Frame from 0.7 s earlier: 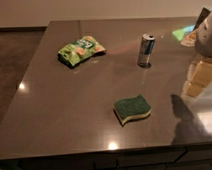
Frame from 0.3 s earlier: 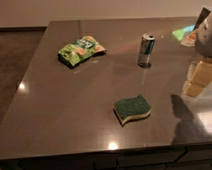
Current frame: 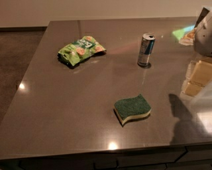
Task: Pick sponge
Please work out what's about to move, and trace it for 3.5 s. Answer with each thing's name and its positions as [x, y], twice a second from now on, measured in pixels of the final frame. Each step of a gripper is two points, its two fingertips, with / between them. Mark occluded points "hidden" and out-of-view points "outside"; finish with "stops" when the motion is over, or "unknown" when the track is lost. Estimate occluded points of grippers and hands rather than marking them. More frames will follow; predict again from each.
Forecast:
robot gripper: [180, 42]/[185, 97] [163, 50]/[173, 105] [148, 61]/[162, 116] [136, 73]/[153, 126] [131, 79]/[148, 132] [128, 88]/[144, 133] [127, 92]/[140, 128] [126, 94]/[136, 120]

